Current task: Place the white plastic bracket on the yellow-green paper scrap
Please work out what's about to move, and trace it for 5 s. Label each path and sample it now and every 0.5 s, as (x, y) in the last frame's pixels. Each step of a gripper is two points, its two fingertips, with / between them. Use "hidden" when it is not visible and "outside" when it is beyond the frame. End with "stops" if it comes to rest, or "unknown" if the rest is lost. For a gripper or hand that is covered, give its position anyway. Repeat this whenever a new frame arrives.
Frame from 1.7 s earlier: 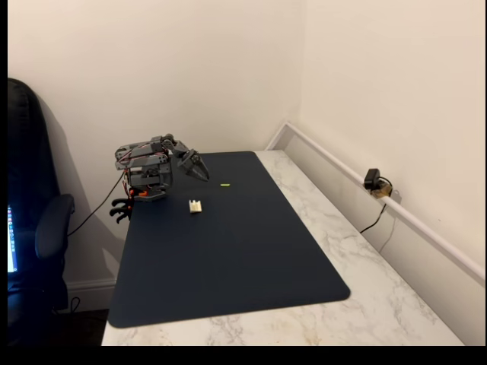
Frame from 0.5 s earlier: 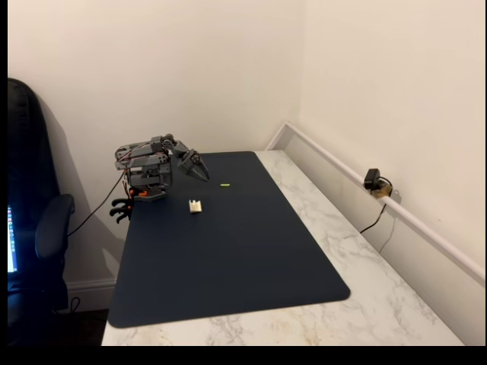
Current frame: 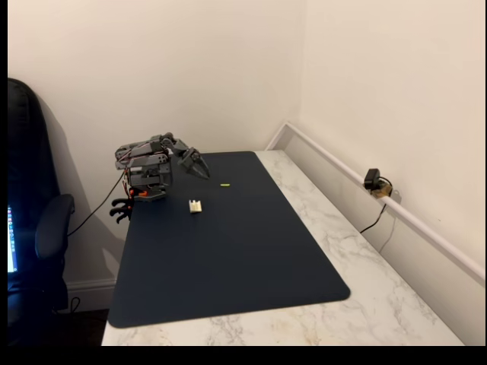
grey robot gripper: (208, 179)/(210, 178) (214, 166)/(217, 164) (219, 157)/(222, 155) (205, 173)/(217, 171) (190, 188)/(210, 184) (185, 197)/(207, 192) (183, 205)/(205, 199) (188, 208)/(210, 202) (189, 209)/(208, 204) (190, 208)/(208, 203) (195, 206)/(214, 201)

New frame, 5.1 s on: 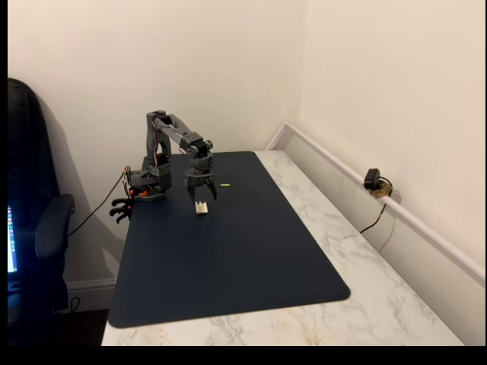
white plastic bracket: (202, 208) (203, 208) (204, 208) (204, 208) (209, 197) (218, 180) (228, 164) (226, 172) (224, 178) (226, 181) (227, 182)
grey robot gripper: (196, 205)/(215, 201) (196, 207)/(217, 202) (197, 210)/(214, 206) (199, 213)/(212, 211) (205, 202)/(215, 200) (214, 185)/(224, 182) (225, 169)/(233, 167) (225, 178)/(231, 175) (222, 183)/(229, 179) (220, 175)/(227, 172) (220, 167)/(225, 164)

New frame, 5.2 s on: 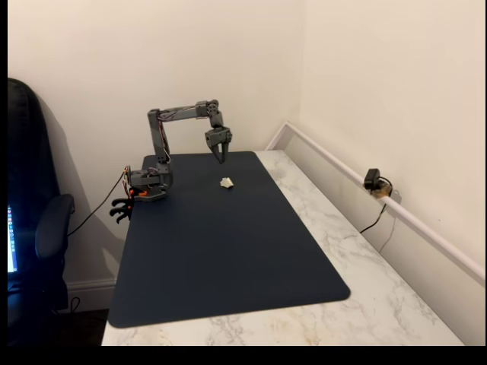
grey robot gripper: (221, 163)/(224, 161) (216, 164)/(218, 162) (211, 173)/(213, 172) (208, 179)/(210, 178) stops

